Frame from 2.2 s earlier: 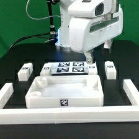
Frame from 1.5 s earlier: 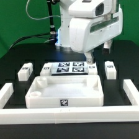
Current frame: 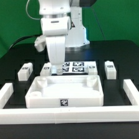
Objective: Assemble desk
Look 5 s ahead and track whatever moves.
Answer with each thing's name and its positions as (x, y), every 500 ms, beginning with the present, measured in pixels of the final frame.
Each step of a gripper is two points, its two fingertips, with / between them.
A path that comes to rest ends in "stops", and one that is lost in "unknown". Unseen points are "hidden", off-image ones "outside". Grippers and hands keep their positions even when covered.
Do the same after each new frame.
white square tabletop: (65, 92) (65, 92) (65, 92) (63, 92) (70, 94) (78, 95) (88, 97) (93, 97) stops
gripper: (62, 70)/(62, 63) (67, 85)/(67, 76) (73, 86)/(74, 79) (73, 83)/(73, 82) (73, 82)/(73, 82) (76, 84)/(76, 83) (93, 87)/(93, 87) (96, 87)/(96, 86) (97, 91)/(95, 83) (97, 92)/(95, 82) (97, 89)/(95, 79)

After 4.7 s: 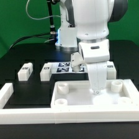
white table leg: (111, 70) (111, 70) (111, 70) (111, 70) (111, 70) (111, 70) (111, 70) (111, 70) (111, 70) (113, 70) (114, 69)
gripper: (97, 93)/(95, 81) (97, 83)/(98, 73) (104, 74)/(114, 66) (105, 70)/(124, 65) (106, 68)/(128, 66) (105, 66)/(126, 66) (105, 69)/(125, 68) (106, 69)/(126, 67) (105, 70)/(124, 69) (105, 72)/(124, 71) (111, 71)/(119, 71)

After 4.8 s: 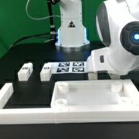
white table leg: (114, 70) (114, 67) (114, 63) (117, 52) (119, 50) (118, 43) (119, 49) (119, 58) (122, 66) (124, 72) (127, 74)
gripper: (109, 72)/(121, 71) (111, 71)/(119, 71) (111, 64)/(119, 63) (115, 51)/(124, 50) (117, 44)/(127, 43) (112, 37)/(124, 35) (112, 38)/(124, 36) (112, 46)/(124, 44) (113, 56)/(124, 55) (117, 60)/(128, 58) (120, 61)/(131, 60)

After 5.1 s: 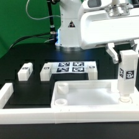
white table leg: (127, 75) (127, 80) (127, 81) (127, 81) (127, 81) (127, 81) (127, 81) (126, 81) (125, 81) (127, 81) (128, 81)
gripper: (121, 62)/(132, 60) (121, 68)/(132, 66) (121, 68)/(132, 67) (114, 70)/(138, 66) (114, 70)/(138, 66) (118, 71)/outside (113, 71)/(138, 65) (118, 71)/(134, 67) (119, 70)/(132, 69) (122, 68)/(130, 71) (119, 67)/(138, 71)

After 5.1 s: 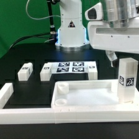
white table leg: (127, 81) (127, 81) (128, 81) (127, 81) (127, 81) (127, 82) (127, 82) (127, 82) (127, 82) (126, 82) (125, 82)
gripper: (118, 67)/outside (117, 69)/outside (119, 71)/outside (122, 70)/(135, 69) (124, 68)/(134, 71) (125, 68)/(134, 71) (118, 69)/outside (116, 73)/outside (122, 71)/(136, 69) (120, 71)/(133, 71) (119, 69)/(129, 71)

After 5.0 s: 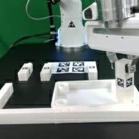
white square tabletop: (94, 97) (94, 97) (94, 97) (94, 97) (94, 97) (94, 97) (94, 96) (93, 96) (93, 96) (90, 95) (88, 95)
white table leg: (125, 82) (125, 82) (126, 82) (126, 82) (126, 82) (126, 83) (126, 83) (126, 83) (125, 82) (122, 82) (119, 82)
gripper: (119, 69)/(129, 71) (122, 69)/(129, 72) (114, 69)/(138, 71) (112, 71)/outside (116, 72)/(135, 69) (120, 70)/(132, 71) (123, 69)/(131, 72) (126, 68)/(130, 72) (133, 70)/(131, 74) (134, 69)/(131, 76) outside

